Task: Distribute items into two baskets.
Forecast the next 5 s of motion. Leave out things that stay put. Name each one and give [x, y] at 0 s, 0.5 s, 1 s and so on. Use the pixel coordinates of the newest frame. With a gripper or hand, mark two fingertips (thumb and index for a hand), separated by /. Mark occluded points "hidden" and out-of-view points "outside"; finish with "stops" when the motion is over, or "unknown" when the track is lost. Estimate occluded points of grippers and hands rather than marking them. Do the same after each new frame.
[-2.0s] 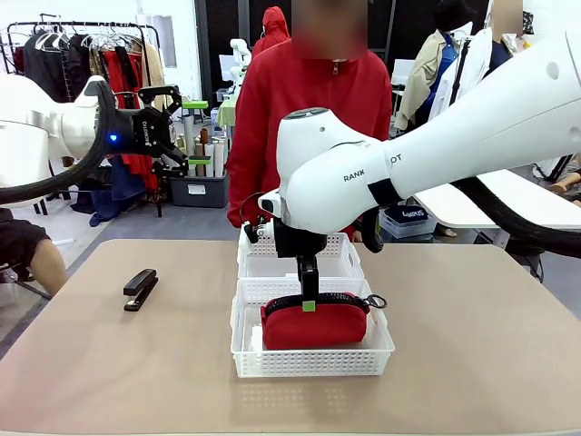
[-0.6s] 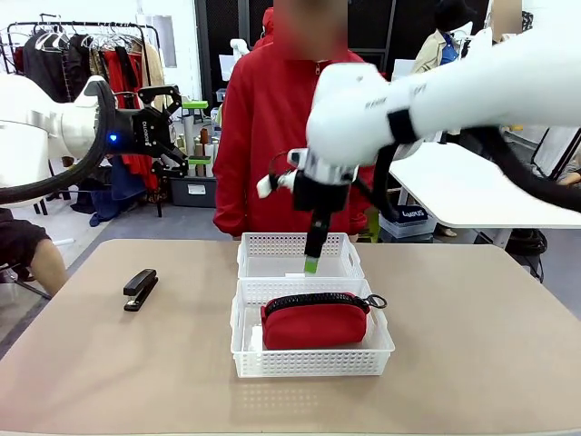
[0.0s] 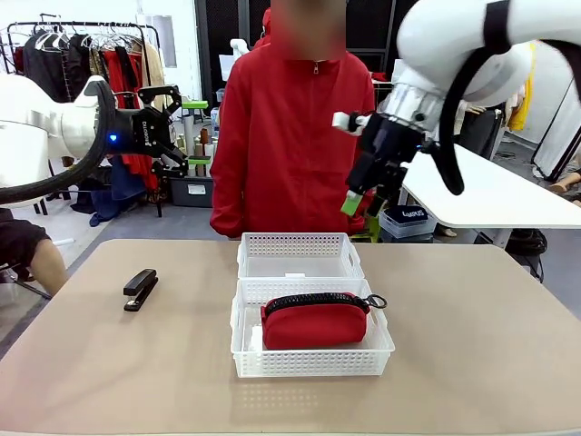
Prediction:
hand on the left: outside outside outside outside outside outside outside outside outside [254, 211]/[247, 212] [208, 140]/[205, 145]
robot's right gripper: [373, 215]/[348, 212] [408, 218]/[378, 205] [411, 221]/[381, 209] [425, 209]/[398, 182] [454, 157]/[441, 112] [456, 137]/[458, 87] [461, 139]/[471, 89] stops

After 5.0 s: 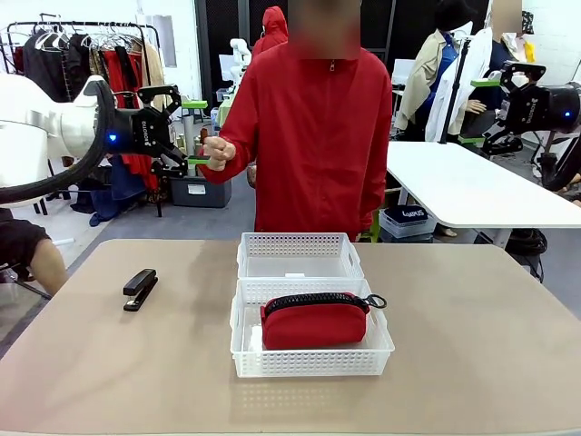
hand on the left: [208, 140]/[205, 145] [199, 216]/[167, 233] [201, 218]/[170, 235] [203, 220]/[171, 236] [201, 220]/[171, 238] [200, 222]/[170, 241] [199, 222]/[168, 241] [199, 224]/[169, 242] [201, 224]/[172, 244] [203, 225]/[175, 244] [206, 227]/[177, 244]
robot's left gripper: [206, 107]/[210, 156] [206, 109]/[210, 158] [203, 104]/[207, 153] [203, 101]/[206, 150] [196, 116]/[189, 161] [172, 146]/[148, 173] [163, 185]/[130, 188] [164, 221]/[130, 215] [164, 219]/[130, 214] [160, 242]/[122, 238] [163, 255]/[125, 251]

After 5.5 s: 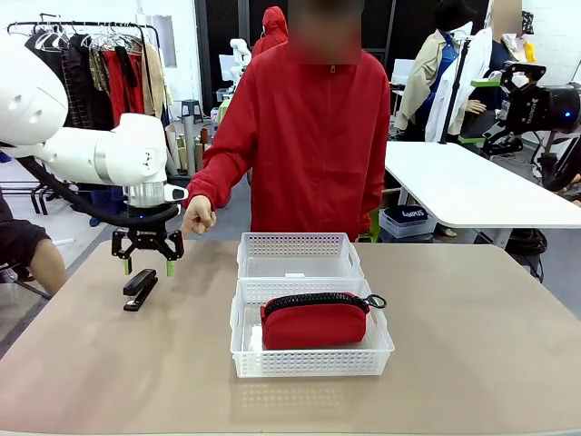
black stapler: [141, 290] [141, 290] [140, 290] [135, 282] [112, 245] [88, 207] [78, 158] [80, 143] stops
hand on the left: [209, 228]/[180, 243] [209, 229]/[177, 245] [209, 228]/[176, 245] [209, 227]/[174, 243] outside outside outside outside [256, 203]/[250, 203] [285, 195]/[272, 211] [307, 191]/[288, 217]
robot's left gripper: [168, 274]/[129, 272] [162, 283]/[124, 283] [154, 287]/[126, 288] [144, 289]/[132, 289] [132, 267]/[118, 267] [100, 213]/[85, 213] [86, 154]/[71, 154] [91, 135]/[75, 135] stops

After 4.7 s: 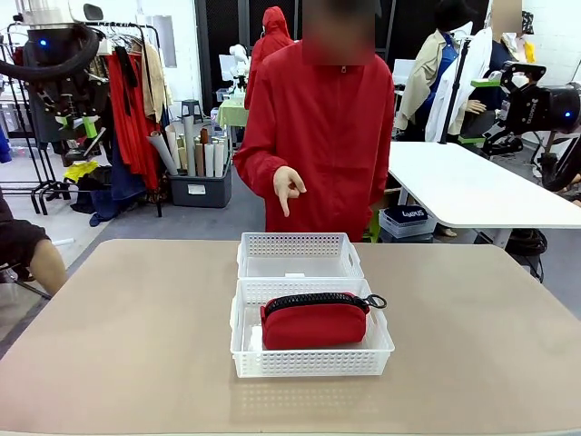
black stapler: [82, 141] [82, 141] [91, 138] [126, 126] [171, 116] [209, 114] [210, 116] [251, 143] [281, 170] [295, 204] [292, 214]
hand on the left: [305, 191]/[287, 216] [308, 192]/[289, 217] [305, 190]/[287, 216] [303, 187]/[284, 213] [302, 185]/[282, 210] [300, 185]/[281, 209] [295, 185]/[276, 209] [294, 186]/[276, 211] [296, 186]/[278, 212] [297, 188]/[280, 214] [298, 189]/[282, 216]
robot's left gripper: [90, 136]/[75, 136] [90, 136]/[75, 136] [92, 136]/[76, 136] [132, 123]/[120, 120] [185, 111]/[179, 105] [208, 117]/[205, 111] [208, 120]/[206, 113] [249, 148]/[249, 140] [279, 173]/[280, 167] [293, 205]/[293, 200] [285, 216]/[285, 210]

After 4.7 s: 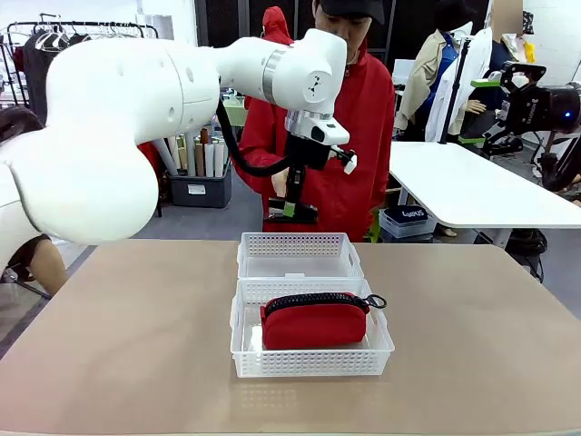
black stapler: [292, 212] [291, 216] [297, 227] [307, 247] [306, 259] [301, 265] stops
robot's left gripper: [289, 213]/[290, 208] [288, 217]/[289, 211] [291, 229]/[290, 224] [308, 248]/[307, 242] [304, 262]/[303, 256] [299, 267]/[298, 261] [296, 268]/[295, 259] [296, 263]/[293, 247] [287, 244]/[283, 230] [272, 226]/[266, 214] [245, 206]/[232, 206]

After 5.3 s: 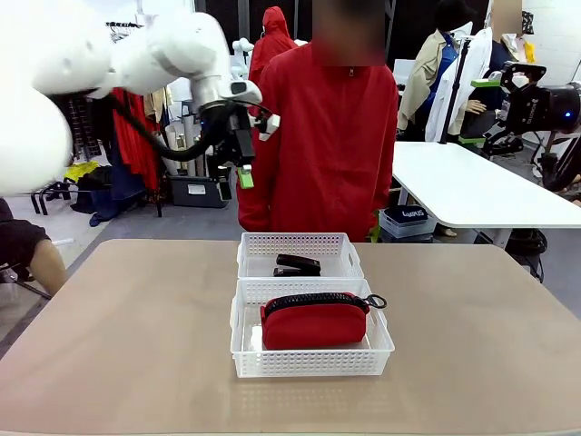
robot's left gripper: [247, 188]/[229, 199] [229, 207]/[207, 226] [233, 210]/[211, 228] [232, 182]/[214, 214] [187, 146]/[184, 190] [179, 119]/[182, 165] [175, 94]/[181, 143] [176, 87]/[182, 137] [176, 82]/[181, 131] stops

